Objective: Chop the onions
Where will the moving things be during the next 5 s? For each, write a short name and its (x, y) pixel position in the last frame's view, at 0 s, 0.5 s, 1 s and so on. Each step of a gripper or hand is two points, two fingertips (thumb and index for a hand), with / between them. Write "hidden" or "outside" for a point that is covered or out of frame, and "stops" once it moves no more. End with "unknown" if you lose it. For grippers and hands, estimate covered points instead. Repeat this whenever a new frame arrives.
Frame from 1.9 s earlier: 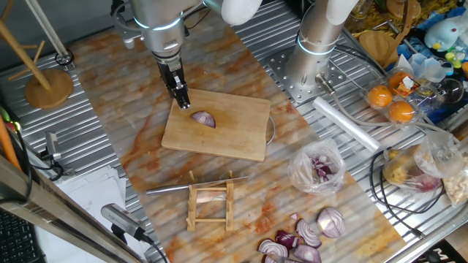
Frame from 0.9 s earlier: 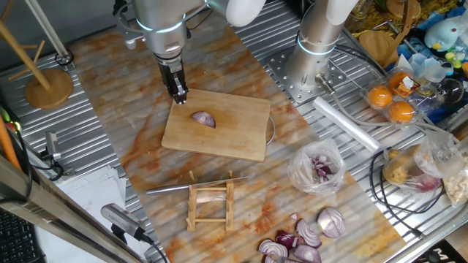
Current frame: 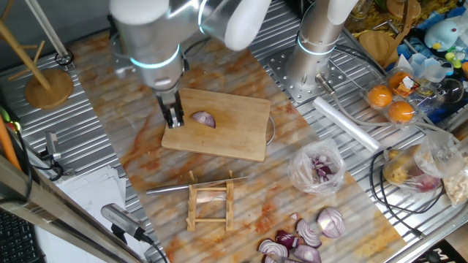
human hand: outside outside outside outside outside outside outside outside (225, 217)/(232, 207) (259, 232)/(266, 221) (301, 250)/(309, 238)
gripper: (177, 123)/(177, 123) (176, 130)/(176, 130) (177, 130)/(177, 130) (177, 130)/(177, 130) (177, 131)/(177, 131) (178, 130)/(178, 130) (181, 139)/(181, 139) (191, 164)/(188, 154) (200, 179)/(197, 166) (203, 179)/(198, 166) (204, 181)/(198, 169)

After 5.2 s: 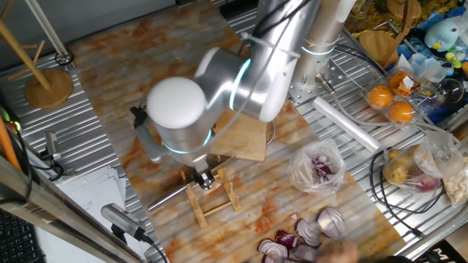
steel kitchen knife: (192, 183) (192, 183) (192, 183) (192, 183) (192, 183) (192, 183) (192, 182) (192, 181) (191, 173) (189, 162) (182, 138)
human hand: (317, 258)/(326, 245) (307, 251)/(319, 238) (306, 251)/(319, 237) (306, 251)/(320, 238) (306, 251)/(320, 238) (307, 251)/(320, 238) (307, 251)/(320, 238) (307, 251)/(320, 238) (306, 251)/(319, 238) (304, 250)/(317, 237) (303, 249)/(315, 236)
gripper: (205, 183)/(199, 172) (207, 183)/(200, 172) (207, 184)/(199, 174) (204, 183)/(199, 177) (203, 183)/(200, 178) (203, 184)/(199, 179) (202, 184)/(200, 180) (201, 181)/(200, 181) (198, 175)/(198, 175) (195, 165)/(195, 164) (187, 141)/(187, 141)

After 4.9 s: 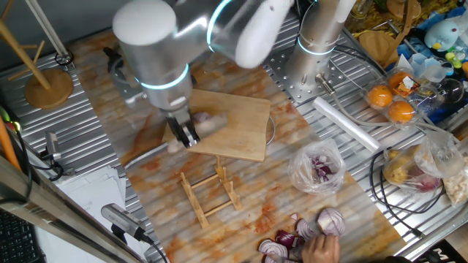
steel kitchen knife: (182, 140) (179, 131) (179, 130) (180, 127) (188, 108) (190, 107) (194, 112) stops
wooden knife rack: (211, 194) (211, 194) (211, 194) (211, 194) (211, 194) (209, 195) (201, 202) (197, 205) stops
human hand: (303, 249)/(315, 236) (303, 249)/(315, 236) (303, 249)/(315, 236) (302, 249)/(314, 236) (297, 247)/(307, 234) (274, 239)/(280, 225) (227, 236)/(229, 223) (243, 205)/(248, 187) (256, 185)/(262, 167) (240, 184)/(244, 171) (258, 194)/(263, 179)
gripper: (189, 145)/(189, 145) (185, 135)/(185, 134) (185, 134)/(184, 134) (185, 134)/(185, 133) (195, 110)/(194, 110) (199, 110)/(199, 110) (200, 117)/(200, 117) stops

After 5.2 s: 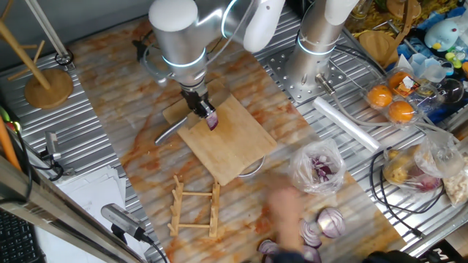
steel kitchen knife: (196, 112) (200, 113) (205, 115) stops
human hand: (268, 199)/(274, 182) (318, 237)/(324, 224) outside outside outside outside outside outside outside outside outside
gripper: (202, 117)/(202, 117) (206, 121)/(206, 121) (210, 120)/(210, 120) (211, 122)/(211, 122) (212, 124)/(212, 124) (212, 125)/(212, 125) (212, 121)/(211, 121) (209, 118)/(209, 118) (210, 118)/(210, 118) (210, 121)/(210, 120) (211, 125)/(211, 124)

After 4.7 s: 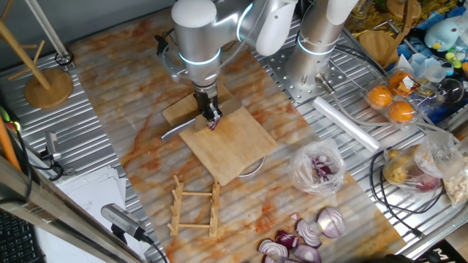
steel kitchen knife: (205, 116) (206, 118) (206, 115) (203, 112) (203, 111) (203, 113) (204, 115) (204, 112) (202, 108) stops
gripper: (210, 123)/(210, 123) (210, 124)/(210, 124) (209, 120)/(209, 119) (209, 119)/(209, 118) (208, 117)/(208, 117) (208, 118)/(208, 117) (209, 122)/(209, 122) (208, 119)/(208, 119) (207, 116)/(207, 116) stops

